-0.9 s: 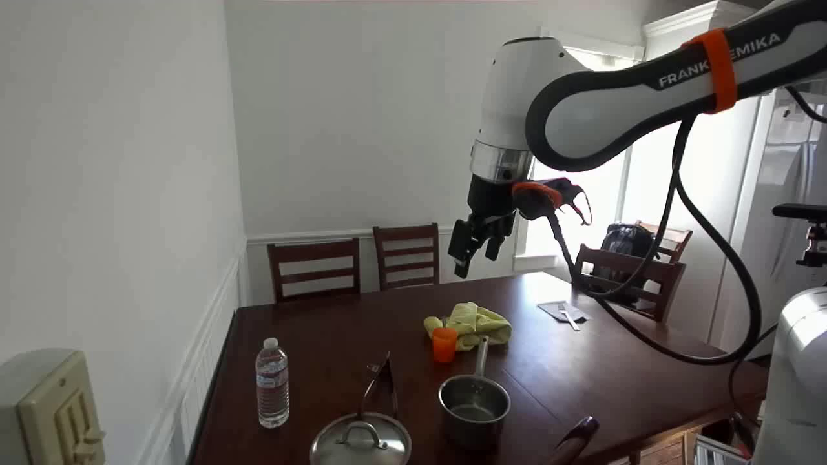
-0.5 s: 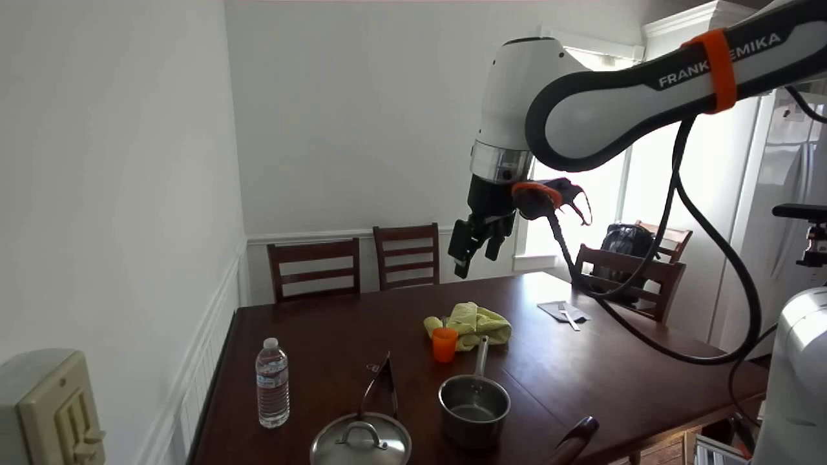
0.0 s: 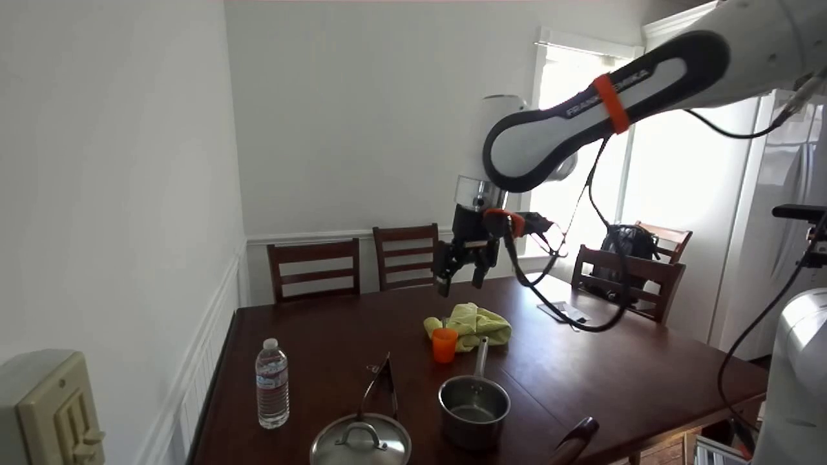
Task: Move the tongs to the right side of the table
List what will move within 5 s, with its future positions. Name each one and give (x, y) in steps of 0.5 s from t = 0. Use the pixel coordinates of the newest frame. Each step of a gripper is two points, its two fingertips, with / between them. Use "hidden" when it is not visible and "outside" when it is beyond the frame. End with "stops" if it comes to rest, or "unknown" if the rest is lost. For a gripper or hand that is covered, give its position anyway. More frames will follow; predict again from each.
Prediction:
gripper: (474, 286)/(443, 294) (432, 318)/(397, 316) (428, 320)/(392, 316) (409, 346)/(374, 341) (411, 353)/(378, 351) (411, 369)/(379, 367) (393, 372)/(362, 366) (394, 376)/(362, 370) (395, 377)/(363, 371) (398, 382)/(367, 378) (392, 387)/(376, 385)

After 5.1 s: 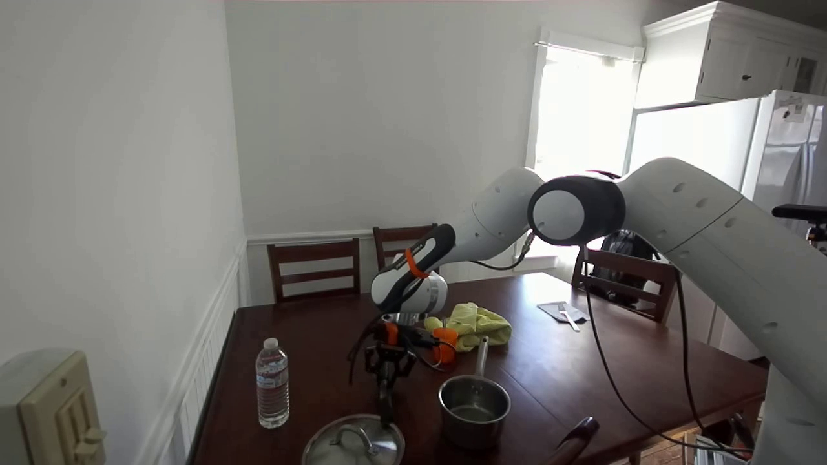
metal tongs with black tips: (385, 390) (387, 365) (402, 337) (421, 317) (441, 312) (452, 296) (514, 292) (540, 308) (545, 325) (547, 340) (548, 355)
gripper: (391, 387)/(379, 385) (393, 365)/(390, 364) (410, 327)/(408, 326) (436, 310)/(434, 309) (462, 307)/(460, 306) (466, 300)/(464, 299) (525, 299)/(524, 298) (548, 315)/(547, 314) (553, 328)/(552, 327) (568, 349)/(566, 348) (563, 359)/(555, 357)

